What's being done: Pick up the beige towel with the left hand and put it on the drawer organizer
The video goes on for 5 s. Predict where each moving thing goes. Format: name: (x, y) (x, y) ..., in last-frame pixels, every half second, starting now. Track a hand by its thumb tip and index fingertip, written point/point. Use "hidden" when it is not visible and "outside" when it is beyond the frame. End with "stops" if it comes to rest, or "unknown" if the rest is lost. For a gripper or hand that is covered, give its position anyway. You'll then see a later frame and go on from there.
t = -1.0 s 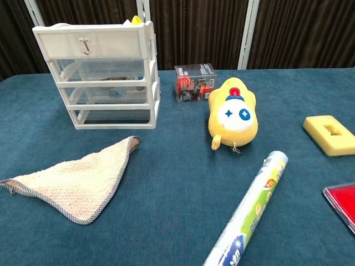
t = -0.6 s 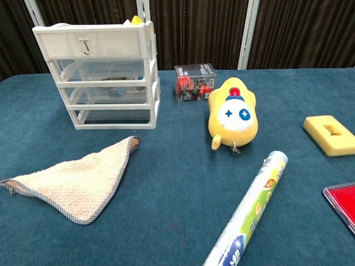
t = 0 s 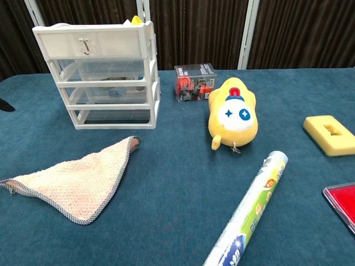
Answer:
beige towel: (79, 181) (78, 181) (81, 178) (77, 155) (105, 109) (142, 75) (165, 62) (172, 52) (169, 44) (166, 41) (165, 40)
left robot hand: (0, 166)/(14, 110) (60, 199)/(76, 147) (79, 187)/(78, 169) (91, 151)/(84, 140) (109, 104)/(104, 91) (132, 71)/(131, 57) (156, 57)/(155, 42) (164, 46)/(164, 31) (162, 39)/(162, 24) (159, 36)/(159, 20) (158, 35)/(158, 20)

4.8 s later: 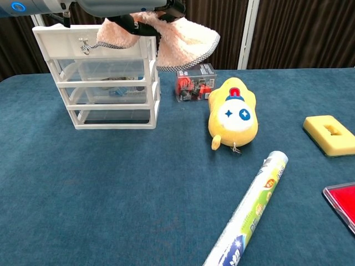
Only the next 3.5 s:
beige towel: (165, 39) (164, 42) (163, 41) (164, 43) (166, 51) (152, 67) (131, 105) (121, 131)
left robot hand: (158, 34)/(158, 18) (158, 37)/(158, 22) (156, 36)/(156, 21) (158, 38)/(158, 24) (161, 47)/(161, 33) (150, 61)/(159, 51) (120, 90)/(169, 77) (87, 123)/(156, 104)

